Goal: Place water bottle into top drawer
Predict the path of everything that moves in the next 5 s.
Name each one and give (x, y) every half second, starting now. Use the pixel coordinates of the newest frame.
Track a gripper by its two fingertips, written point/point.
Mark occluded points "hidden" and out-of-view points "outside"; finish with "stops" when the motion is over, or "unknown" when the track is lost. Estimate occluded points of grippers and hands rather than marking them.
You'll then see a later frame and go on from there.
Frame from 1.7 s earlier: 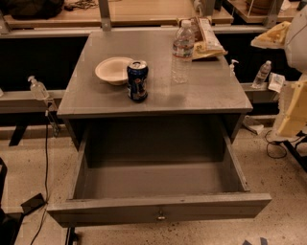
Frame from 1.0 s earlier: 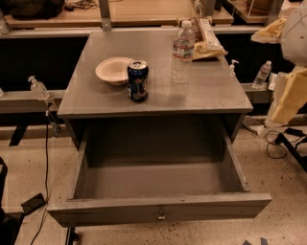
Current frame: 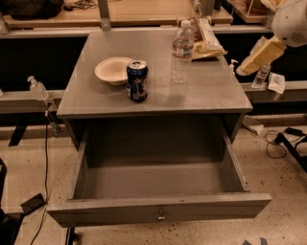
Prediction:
clear plastic water bottle: (183, 53) (183, 53) (183, 53) (183, 53) (183, 53) (183, 53) (182, 51) (181, 48) (184, 47) (202, 35) (205, 35)
robot gripper: (239, 72)/(258, 0) (215, 50)/(241, 0) (202, 44)/(228, 5) (193, 45)/(218, 13) (185, 46)/(207, 21) (180, 44)/(201, 22) (176, 40)/(190, 25) (174, 37)/(183, 27) (177, 36)/(186, 26) (196, 25)/(206, 12) (198, 26)/(208, 11)

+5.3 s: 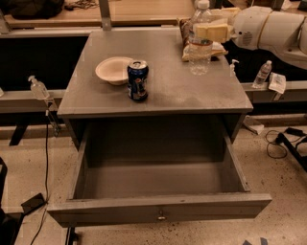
clear plastic water bottle: (201, 39) (190, 67) (184, 88) (183, 102) (185, 121) (188, 140) (192, 151) (194, 155) (197, 159) (199, 163) (199, 167)
robot gripper: (194, 29)/(203, 14) (185, 58)/(193, 42) (180, 79)/(186, 61) (180, 95)/(185, 75) (184, 116)/(187, 96) (188, 137)/(188, 116) (192, 150)/(194, 126) (194, 154)/(196, 132) (197, 158)/(199, 137) (199, 163)/(201, 143) (199, 166)/(200, 146)

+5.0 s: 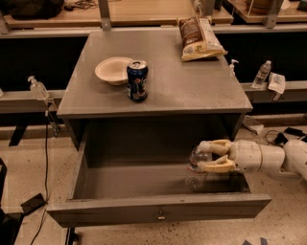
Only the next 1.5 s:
robot gripper: (199, 166)/(200, 146) (203, 172)/(201, 134) (213, 183)/(209, 124) (217, 181)/(214, 121)

